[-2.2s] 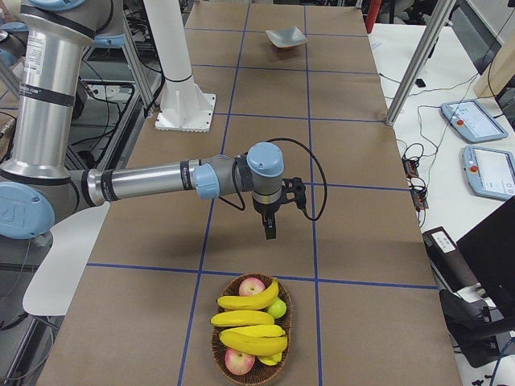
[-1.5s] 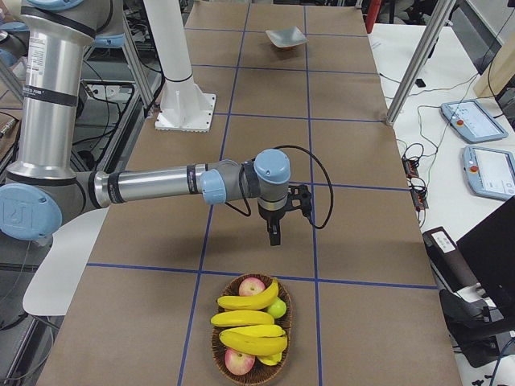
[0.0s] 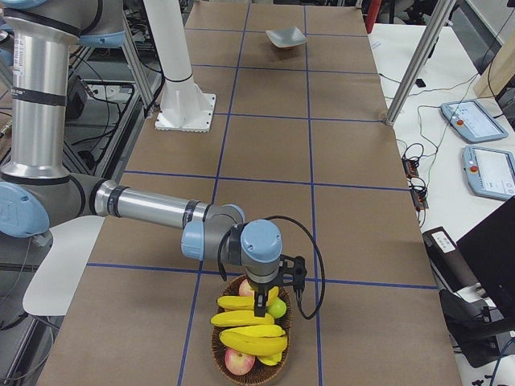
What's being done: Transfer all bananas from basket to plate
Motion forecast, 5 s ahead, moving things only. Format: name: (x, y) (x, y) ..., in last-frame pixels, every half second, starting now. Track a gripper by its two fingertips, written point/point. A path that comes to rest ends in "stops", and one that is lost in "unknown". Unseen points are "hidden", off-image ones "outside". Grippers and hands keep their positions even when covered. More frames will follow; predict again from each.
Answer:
large yellow banana: (253, 343) (253, 343) (253, 343) (253, 343) (255, 343) (262, 342) (276, 313) (295, 257) (314, 200) (320, 158) (312, 132)
robot's left gripper: outside outside outside outside outside outside outside outside/(298, 2) (308, 11)/(309, 16) (312, 33)/(316, 36) (313, 50)/(316, 51)
robot's right gripper: (264, 278)/(262, 309) (254, 311)/(248, 344) (244, 323)/(237, 355) (241, 326)/(234, 357) (239, 334)/(235, 352) (247, 333)/(244, 347) (254, 333)/(252, 348) (272, 302)/(270, 316) (303, 213)/(301, 224) (309, 132)/(308, 140) (292, 96)/(290, 104)

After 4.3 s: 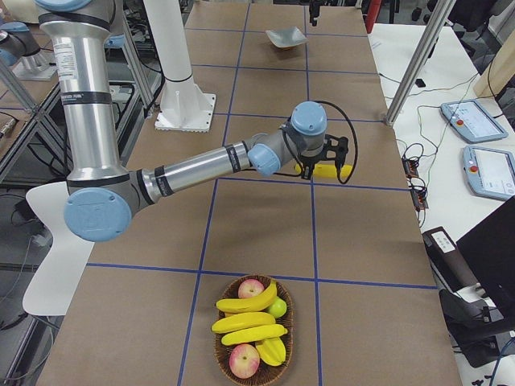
large yellow banana: (324, 170) (316, 144) (308, 118) (300, 92) (299, 90) (299, 89) (299, 84) (298, 80) (298, 61) (298, 40) (297, 28)
robot's left gripper: (311, 23)/(313, 26) (313, 42)/(317, 44) (309, 58)/(313, 60) (304, 77)/(309, 79) (303, 86)/(308, 87) (301, 91)/(305, 93) (301, 93)/(303, 94) (299, 87)/(302, 88) (305, 56)/(306, 57) (303, 36)/(303, 38) (299, 28)/(299, 32)
robot's right gripper: (311, 165)/(309, 175) (300, 109)/(298, 117) (287, 90)/(286, 98) (285, 87)/(284, 95) (285, 86)/(284, 93) (285, 84)/(284, 92) (286, 84)/(284, 92) (290, 91)/(286, 110) (296, 118)/(292, 139) (300, 128)/(295, 149) (302, 132)/(297, 153)

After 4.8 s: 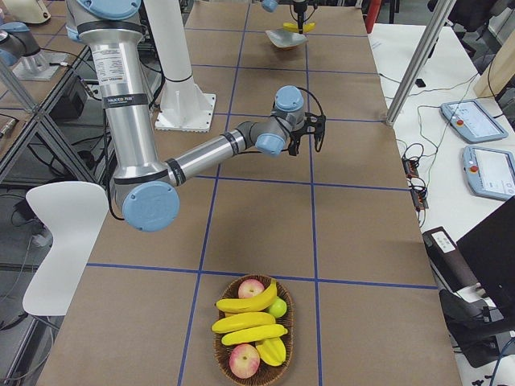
large yellow banana: (299, 27) (294, 30) (290, 33) (286, 36) stops
robot's left gripper: (300, 29)/(300, 33) (297, 29)/(296, 33) (291, 34)/(291, 39) (291, 33)/(290, 40) (292, 29)/(290, 36) stops
robot's right gripper: (302, 131)/(296, 152) (303, 134)/(297, 154) (303, 135)/(297, 155) (303, 139)/(297, 159) (301, 173)/(297, 196) (289, 224)/(289, 250) (273, 265)/(278, 292) (263, 288)/(272, 315) (259, 289)/(269, 314) (257, 289)/(267, 310) (257, 295)/(263, 307)

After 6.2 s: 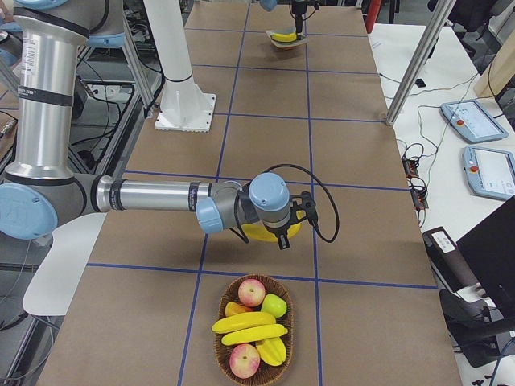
curved yellow banana: (273, 231) (284, 174) (293, 120) (290, 108) (286, 96) (283, 87) (279, 81) (278, 79) (278, 77) (286, 71) (294, 64)
robot's left gripper: (297, 34)/(298, 40) (292, 53)/(292, 56) (287, 64)/(283, 65) (277, 73)/(271, 72) (276, 80)/(270, 78) (275, 82)/(269, 80) (274, 82)/(269, 80) (273, 83)/(268, 81) (271, 85)/(267, 83) (269, 85)/(267, 84) (276, 80)/(276, 79)
robot's right gripper: (280, 228)/(283, 240) (300, 163)/(302, 173) (297, 115)/(299, 124) (293, 99)/(295, 108) (290, 90)/(291, 99) (289, 85)/(291, 94) (288, 82)/(289, 91) (286, 79)/(288, 88) (286, 78)/(287, 87) (286, 77)/(288, 86) (288, 76)/(290, 97)

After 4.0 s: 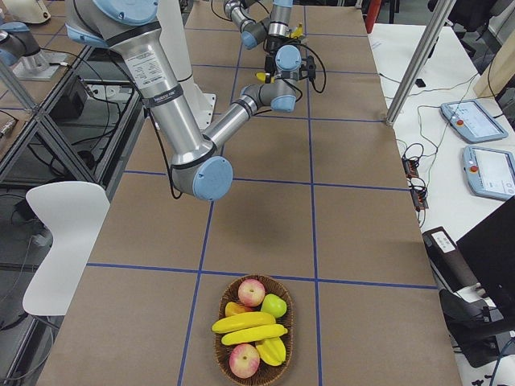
curved yellow banana: (278, 77) (286, 71) (294, 64) (297, 56) (294, 47) (292, 38) (291, 34) (290, 35) stops
robot's left gripper: (271, 85)/(267, 82) (269, 85)/(267, 84) (276, 80)/(276, 79) (289, 53)/(291, 53) (286, 44)/(288, 46) (284, 38)/(285, 41) (282, 35)/(282, 39) (281, 37)/(282, 40) (281, 35)/(282, 42) (284, 31)/(285, 39) (289, 32)/(290, 40)
robot's right gripper: (286, 78)/(287, 87) (286, 77)/(288, 86) (288, 75)/(290, 97) (296, 95)/(296, 117) (300, 103)/(300, 125) (301, 108)/(300, 130) (300, 110)/(300, 131) (300, 110)/(299, 131) (300, 110)/(299, 131) (301, 116)/(300, 138) (308, 170)/(307, 193)

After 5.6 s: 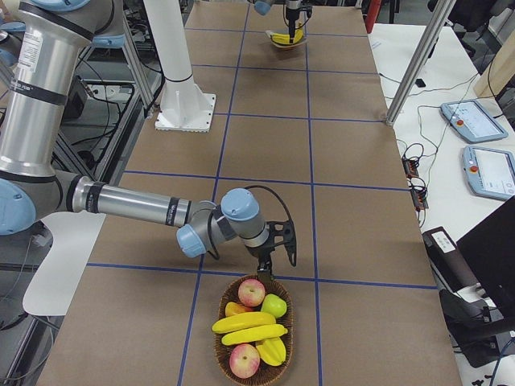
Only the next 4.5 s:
straighter yellow banana: (243, 322) (243, 322) (243, 322) (243, 322) (246, 320) (259, 312) (274, 293) (296, 236) (317, 179) (316, 137)
robot's left gripper: (290, 35)/(290, 43) (289, 37)/(289, 45) (289, 37)/(289, 46) (289, 37)/(289, 46) (289, 37)/(289, 46) (289, 37)/(289, 46) (289, 38)/(289, 46) (294, 40)/(295, 47) (299, 48)/(301, 55) (297, 56)/(300, 63)
robot's right gripper: (272, 251)/(271, 278) (236, 287)/(236, 315) (228, 301)/(228, 330) (228, 307)/(228, 334) (228, 314)/(228, 332) (236, 308)/(237, 320) (253, 304)/(254, 316) (282, 254)/(285, 266) (303, 182)/(306, 192) (302, 132)/(304, 141)

